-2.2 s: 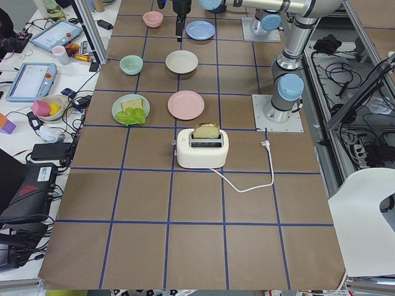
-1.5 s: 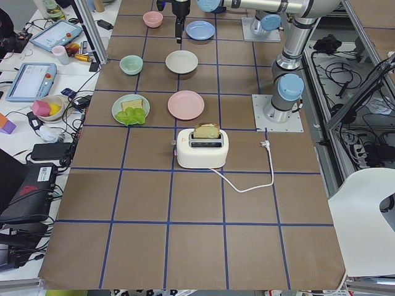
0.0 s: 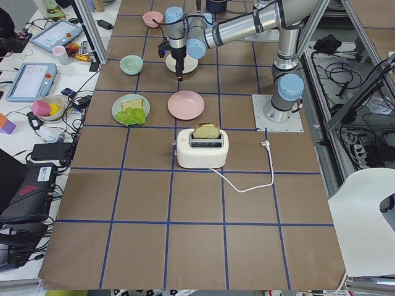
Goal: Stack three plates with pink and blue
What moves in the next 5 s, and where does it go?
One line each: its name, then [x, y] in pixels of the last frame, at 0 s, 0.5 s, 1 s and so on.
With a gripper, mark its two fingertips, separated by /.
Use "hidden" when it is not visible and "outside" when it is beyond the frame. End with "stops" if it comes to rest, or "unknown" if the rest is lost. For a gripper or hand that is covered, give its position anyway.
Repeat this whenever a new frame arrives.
pink plate: [186, 105] [186, 105] [185, 105] [185, 105] [184, 104] [178, 99] [173, 94] [170, 86] [171, 74] [172, 63] [176, 58]
blue plate: [200, 30] [200, 30] [200, 30] [200, 30] [200, 30] [198, 27] [197, 25] [196, 23] stops
robot's left gripper: [181, 81]/[183, 71] [181, 87]/[181, 78] [183, 94]/[183, 86] [185, 96]/[185, 91] [185, 95]/[185, 94] [184, 95]/[184, 95] [178, 86]/[178, 86] [170, 72]/[170, 71] [168, 59]/[168, 58] [171, 50]/[171, 50] [178, 47]/[178, 46]
robot's right gripper: [199, 16]/[200, 9] [200, 21]/[200, 15] [199, 24]/[199, 19] [199, 25]/[199, 21] [199, 24]/[200, 22] [200, 23]/[200, 23] [198, 18]/[198, 18] [196, 14]/[196, 14] stops

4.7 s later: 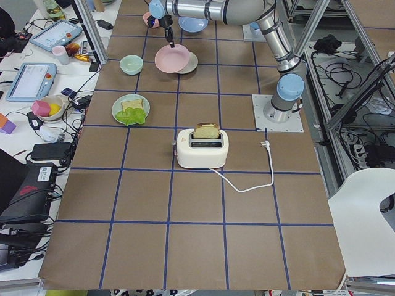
pink plate: [172, 59] [178, 58] [183, 57] [182, 58] [181, 59] stops
blue plate: [193, 22] [193, 22] [193, 22] [193, 22] [193, 22] [193, 22] [193, 22] [192, 22] [192, 22] [189, 26] [186, 30]
robot's left gripper: [173, 49]/[173, 48] [180, 46]/[180, 46] [183, 48]/[183, 48] [182, 51]/[182, 50] [180, 50]/[180, 50] [180, 50]/[180, 50] [180, 51]/[180, 51] [181, 47]/[180, 44] [177, 33]/[177, 29] [173, 24]/[174, 19] [172, 22]/[175, 16]
robot's right gripper: [196, 14]/[196, 14] [196, 14]/[196, 14] [196, 14]/[196, 14] [196, 14]/[196, 14] [196, 14]/[196, 14] [196, 14]/[196, 14] [195, 14]/[196, 14] [195, 14]/[195, 14] [195, 14]/[195, 14] [193, 15]/[193, 15] [189, 24]/[189, 24]

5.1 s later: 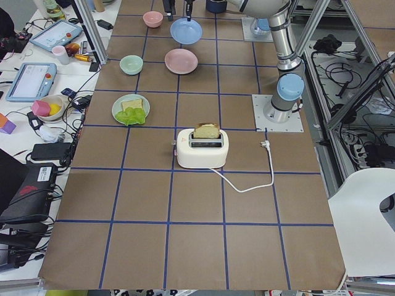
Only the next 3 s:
blue plate: [186, 31] [179, 47] [179, 52] [180, 57] stops
robot's left gripper: [173, 22]/[176, 16] [178, 26]/[180, 20] [184, 34]/[186, 28] [190, 43]/[191, 37] [195, 47]/[196, 41] [198, 43]/[199, 35] [199, 42]/[199, 33]
robot's right gripper: [187, 26]/[187, 26] [183, 37]/[183, 37] [183, 43]/[183, 43] [179, 43]/[182, 38] [175, 23]/[177, 16] outside outside

